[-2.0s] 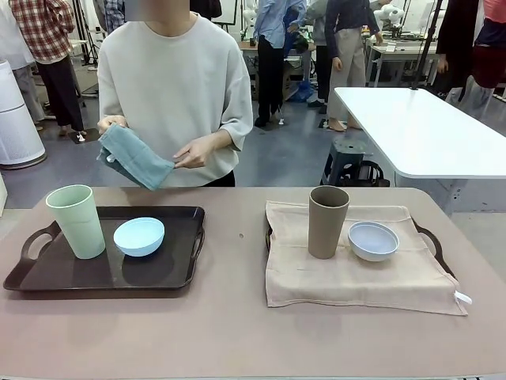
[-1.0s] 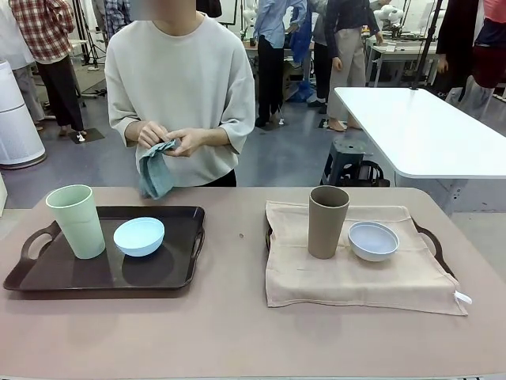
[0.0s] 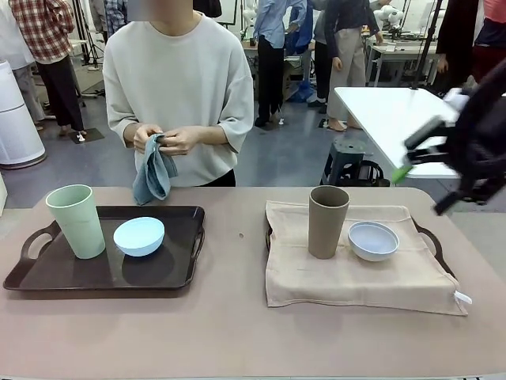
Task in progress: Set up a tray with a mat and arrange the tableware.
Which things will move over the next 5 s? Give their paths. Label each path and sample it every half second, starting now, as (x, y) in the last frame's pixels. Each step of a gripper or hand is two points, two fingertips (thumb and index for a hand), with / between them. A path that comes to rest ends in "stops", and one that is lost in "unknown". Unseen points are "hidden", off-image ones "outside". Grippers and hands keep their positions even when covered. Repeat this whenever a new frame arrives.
teal cloth mat: (154, 172) (154, 172) (156, 173) (159, 163) (150, 152) (136, 142) (132, 136) (143, 137) (150, 145) (156, 153) (159, 158)
hand on the left: (161, 133)/(153, 140) (150, 138)/(144, 143) (121, 138)/(115, 144) (93, 127)/(86, 132) (82, 110)/(72, 110) (81, 81)/(75, 84) (102, 62)/(99, 70) (141, 74)/(136, 80) (148, 93)/(142, 99) (144, 108)/(140, 115) (149, 114)/(144, 121)
hand on the right: (161, 135)/(157, 141) (162, 139)/(163, 146) (193, 144)/(193, 152) (220, 141)/(220, 149) (216, 140)/(216, 148) (200, 148)/(198, 157) (183, 146)/(180, 154) (174, 123)/(168, 130) (166, 115)/(161, 123) (161, 116)/(158, 124) (162, 120)/(159, 128)
robot's left gripper: outside outside outside outside outside outside outside outside/(0, 192) outside/(8, 189) (2, 216)/(23, 191) (16, 226)/(38, 205)
robot's right gripper: (438, 213)/(395, 184) (332, 221)/(289, 199) (319, 216)/(280, 194) (315, 218)/(275, 198) (249, 221)/(208, 212) (212, 229)/(174, 224) (197, 240)/(158, 237) (199, 239)/(161, 236) (188, 229)/(150, 229) (182, 229)/(146, 227) (179, 226)/(143, 223)

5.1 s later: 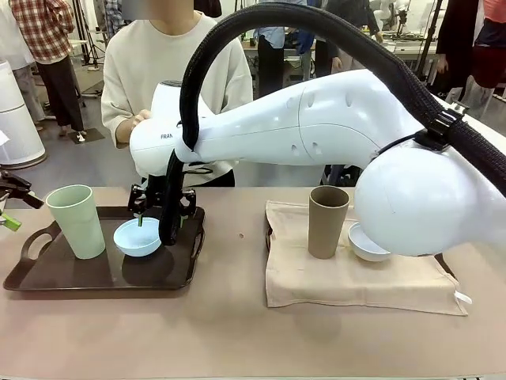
teal cloth mat: (160, 159) (160, 160) (158, 161) (155, 163) (156, 157) (158, 155) (158, 152) (155, 141) (152, 131) (153, 135) (157, 148)
hand on the left: (149, 115)/(145, 122) (149, 118)/(144, 124) (149, 119)/(147, 127) (136, 126)/(133, 135) (111, 117)/(104, 125) (93, 122)/(87, 128) (84, 120)/(82, 127) (81, 94)/(83, 101) (79, 68)/(83, 76) (79, 74)/(83, 81) (83, 100)/(83, 107)
hand on the right: (162, 121)/(159, 129) (162, 122)/(159, 130) (161, 123)/(158, 131) (169, 128)/(166, 136) (192, 126)/(192, 134) (211, 129)/(211, 137) (220, 125)/(218, 133) (219, 103)/(217, 111) (218, 82)/(216, 89) (220, 92)/(218, 100) (225, 125)/(222, 133)
robot's left gripper: (19, 227)/(41, 207) (19, 228)/(41, 207) (30, 239)/(55, 219) (37, 237)/(61, 217) (49, 237)/(71, 214) (57, 242)/(79, 218) (64, 246)/(86, 222) (74, 253)/(97, 228) (84, 250)/(98, 235) (87, 247)/(101, 232) (91, 244)/(98, 236)
robot's right gripper: (178, 225)/(142, 223) (178, 226)/(142, 224) (185, 227)/(150, 225) (181, 233)/(146, 232) (178, 234)/(143, 234) (178, 233)/(143, 232) (177, 232)/(142, 232) (175, 233)/(140, 233) (165, 236)/(150, 236) (155, 232)/(155, 232) (157, 232)/(155, 232)

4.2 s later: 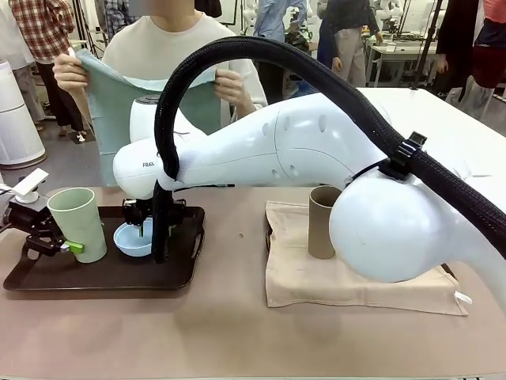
light green cup: (79, 224) (78, 222) (78, 220) (60, 180) (38, 130) (37, 122) stops
light blue bowl: (138, 237) (137, 235) (135, 233) (122, 215) (100, 187) (94, 182) stops
teal cloth mat: (150, 127) (154, 140) (158, 153) (154, 159) (141, 166) (113, 202) (98, 239) (102, 264) (104, 264) stops
hand on the left: (77, 58)/(84, 66) (81, 84)/(83, 91) (84, 110)/(82, 117) (79, 119)/(76, 126) (73, 135)/(72, 143) (19, 178)/(17, 189) (3, 229)/(0, 241) (10, 250)/(0, 257) (30, 214)/(19, 216) (58, 187)/(52, 193) (85, 160)/(84, 169)
hand on the right: (217, 73)/(215, 80) (222, 106)/(219, 113) (227, 138)/(224, 146) (221, 148)/(218, 156) (206, 149)/(202, 157) (192, 184)/(190, 193) (180, 228)/(182, 240) (183, 241)/(187, 257) (206, 211)/(211, 221) (208, 192)/(213, 199) (211, 174)/(215, 177)
robot's left gripper: (93, 244)/(98, 238) (88, 246)/(99, 233) (83, 249)/(101, 228) (64, 202)/(83, 180) (49, 156)/(69, 133) stops
robot's right gripper: (160, 234)/(151, 234) (159, 233)/(153, 233) (158, 232)/(157, 232) (155, 208)/(153, 208) (131, 180)/(129, 180) stops

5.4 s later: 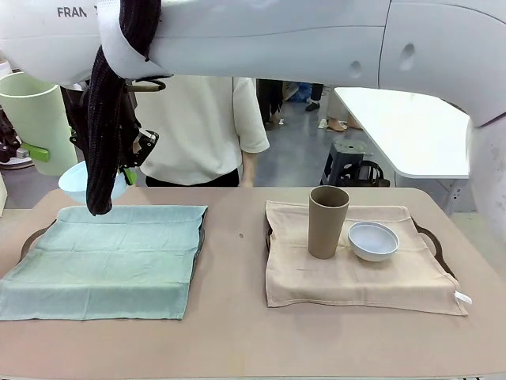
light green cup: (37, 123) (52, 153) (55, 169) (56, 172) (63, 192) (75, 204) (82, 210) stops
light blue bowl: (93, 182) (122, 197) (136, 218) (140, 221) (143, 227) (144, 239) stops
hand on the left: outside (116, 187)/(111, 195) (117, 191)/(113, 199) (129, 192)/(124, 200) (142, 193)/(138, 202) (147, 192)/(143, 201) stops
hand on the right: (240, 189)/(244, 199) (232, 190)/(236, 199) (233, 191)/(237, 200) (238, 191)/(242, 200) (244, 191)/(248, 200) (249, 192)/(253, 201) stops
robot's left gripper: (50, 157)/(71, 134) (60, 183)/(81, 162) (65, 197)/(83, 177) (66, 198)/(84, 179) (72, 220)/(89, 199) (82, 230)/(98, 209) (87, 235)/(103, 215) (90, 240)/(107, 218) (86, 237)/(104, 213) (61, 231)/(79, 208) (35, 225)/(49, 203)
robot's right gripper: (131, 180)/(129, 180) (148, 194)/(146, 194) (168, 226)/(166, 225) (168, 225)/(166, 225) (169, 231)/(168, 230) (169, 241)/(167, 241) (170, 244)/(169, 243) (177, 244)/(161, 241) (180, 242)/(160, 238) (189, 232)/(152, 226) (202, 221)/(161, 215)

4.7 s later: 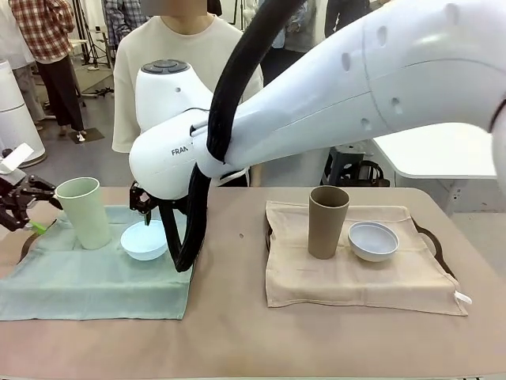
hand on the left: (146, 194)/(142, 203) (147, 194)/(143, 203) (147, 194)/(143, 203) (147, 194)/(143, 203) (148, 194)/(144, 203) (148, 194)/(144, 203) (148, 194)/(144, 203) (145, 194)/(141, 203) (143, 193)/(139, 203) (156, 193)/(152, 202) (170, 192)/(166, 202)
hand on the right: (250, 192)/(254, 202) (249, 193)/(253, 202) (248, 193)/(252, 203) (248, 193)/(252, 203) (248, 193)/(252, 203) (248, 193)/(252, 203) (248, 193)/(252, 203) (245, 193)/(249, 202) (241, 192)/(245, 202) (251, 191)/(255, 201) (261, 190)/(265, 199)
robot's left gripper: (44, 232)/(63, 209) (36, 217)/(43, 195) (19, 218)/(13, 194) (30, 221)/(20, 205) (29, 221)/(20, 205) (30, 222)/(21, 206) (34, 216)/(18, 203) (25, 192)/outside (13, 193)/outside outside outside
robot's right gripper: (189, 227)/(150, 221) (213, 218)/(172, 212) (229, 205)/(187, 199) (239, 195)/(191, 194) (239, 194)/(190, 196) (238, 195)/(189, 196) (244, 190)/(196, 191) (332, 181)/(284, 170) (373, 192)/(322, 180) (408, 182)/(361, 166) (494, 186)/(462, 150)

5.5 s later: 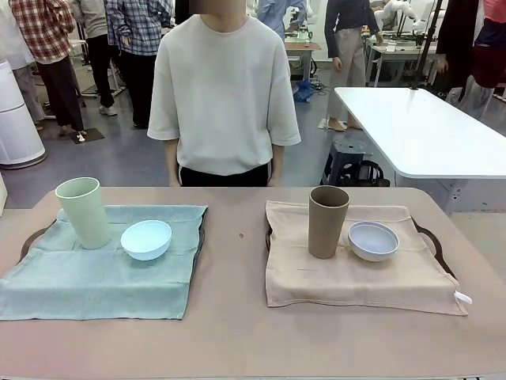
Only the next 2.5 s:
hand on the left: (180, 190)/(176, 199) (172, 189)/(168, 199) (168, 191)/(164, 200) stops
hand on the right: (267, 188)/(271, 198) (255, 187)/(259, 196) (252, 186)/(256, 196) stops

